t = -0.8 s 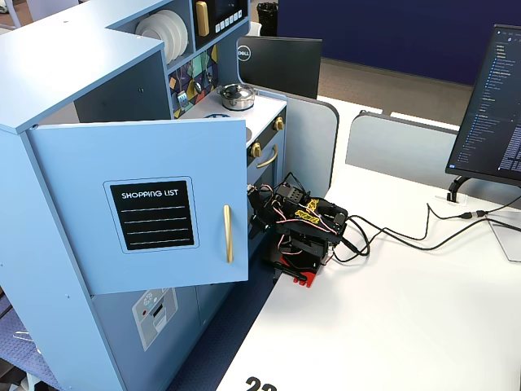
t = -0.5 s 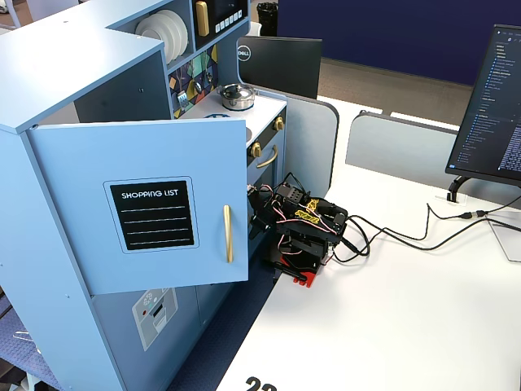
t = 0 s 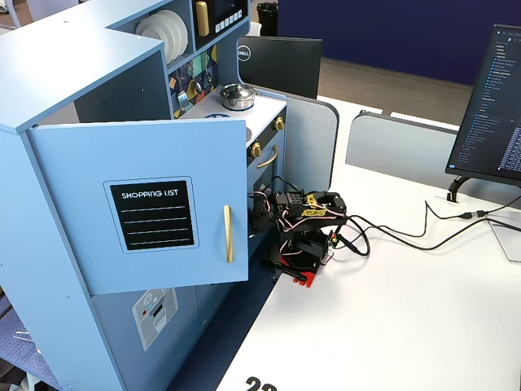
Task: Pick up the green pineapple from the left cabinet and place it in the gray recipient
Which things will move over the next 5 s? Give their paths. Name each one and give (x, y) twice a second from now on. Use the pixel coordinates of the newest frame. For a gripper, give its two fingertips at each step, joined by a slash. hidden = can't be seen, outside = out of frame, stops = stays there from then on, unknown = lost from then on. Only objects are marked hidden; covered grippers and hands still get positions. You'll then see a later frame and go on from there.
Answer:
black robot gripper: (237, 244)/(234, 239) (207, 226)/(203, 211) (189, 220)/(187, 205) (173, 214)/(172, 203) (172, 207)/(171, 200) (205, 178)/(205, 170) (211, 129)/(214, 122) (196, 138)/(202, 126) (211, 171)/(214, 160) (239, 218)/(238, 213) (248, 239)/(246, 236)

